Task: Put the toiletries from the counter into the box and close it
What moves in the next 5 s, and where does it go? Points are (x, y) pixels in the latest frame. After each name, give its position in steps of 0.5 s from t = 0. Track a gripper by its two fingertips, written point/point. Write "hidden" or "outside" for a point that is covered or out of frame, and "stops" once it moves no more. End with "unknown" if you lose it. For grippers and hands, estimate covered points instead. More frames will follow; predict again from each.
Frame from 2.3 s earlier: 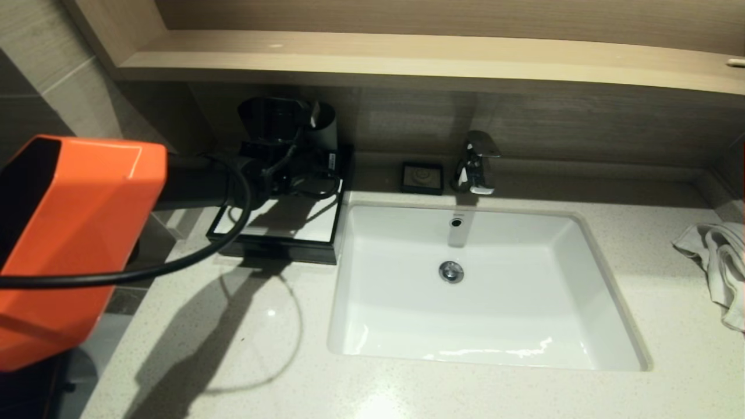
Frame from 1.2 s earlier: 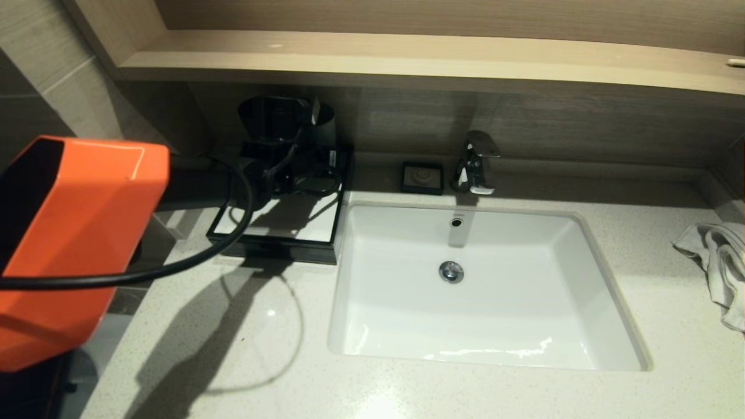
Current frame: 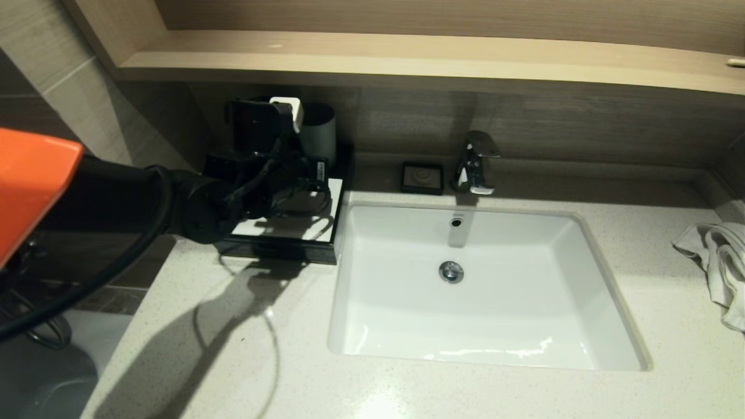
robot's left gripper: (299, 159)/(323, 162) (318, 167)/(319, 167) (320, 166)/(321, 166) (323, 160)/(325, 160) (325, 158)/(326, 159) (323, 157)/(324, 158) (321, 154)/(322, 154) (318, 151)/(319, 152) (307, 153)/(309, 153) (256, 174)/(258, 174) (165, 198)/(167, 198)

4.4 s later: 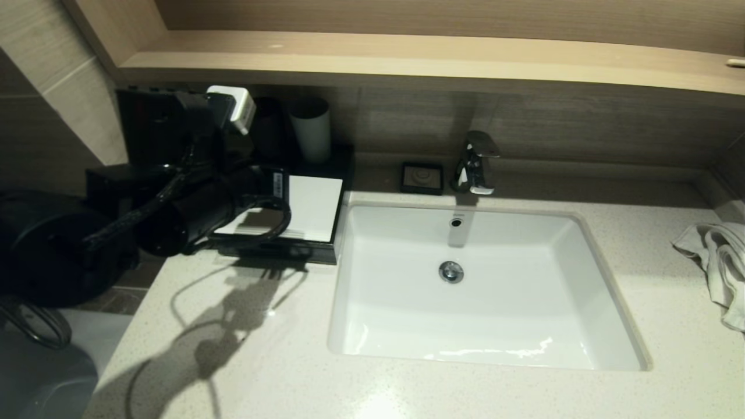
robot's left gripper: (272, 166)/(273, 166) (177, 190)/(179, 190) (138, 213)/(140, 213) (119, 227)/(121, 227) (84, 296)/(86, 296) (44, 361)/(46, 362) (14, 409)/(16, 410) outside outside outside outside

